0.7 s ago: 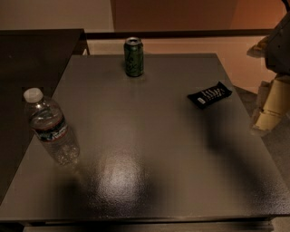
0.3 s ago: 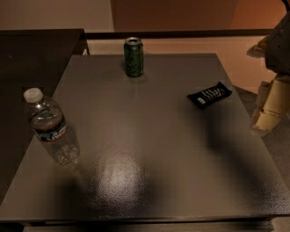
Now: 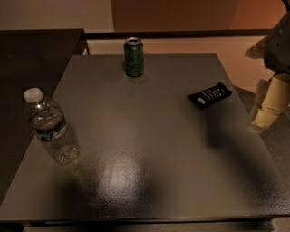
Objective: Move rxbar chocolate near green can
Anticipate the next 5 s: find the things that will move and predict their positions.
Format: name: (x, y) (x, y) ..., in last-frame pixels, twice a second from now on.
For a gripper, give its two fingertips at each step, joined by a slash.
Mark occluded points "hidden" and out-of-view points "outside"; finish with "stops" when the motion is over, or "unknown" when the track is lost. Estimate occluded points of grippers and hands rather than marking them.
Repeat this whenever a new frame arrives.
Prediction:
black rxbar chocolate bar: (210, 95) (210, 95) (210, 95) (210, 95) (210, 95) (210, 95) (209, 95) (207, 93) (203, 92) (196, 90) (183, 87)
robot gripper: (255, 130)/(246, 54) (237, 120)/(233, 58) (225, 114)/(227, 60) (218, 111)/(224, 64) (214, 109)/(223, 69) (213, 107)/(219, 75) (211, 102)/(213, 83) (212, 98)/(213, 85) (211, 93)/(211, 84) (206, 87)/(205, 80) (193, 83)/(191, 77)

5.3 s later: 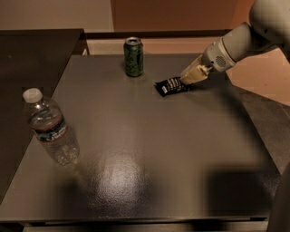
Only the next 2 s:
black rxbar chocolate bar: (174, 86) (165, 82) (157, 79) stops
robot gripper: (183, 81)/(181, 76) (175, 77)/(173, 72) (167, 73)/(165, 68) (164, 76)/(164, 68) (162, 79)/(164, 68)

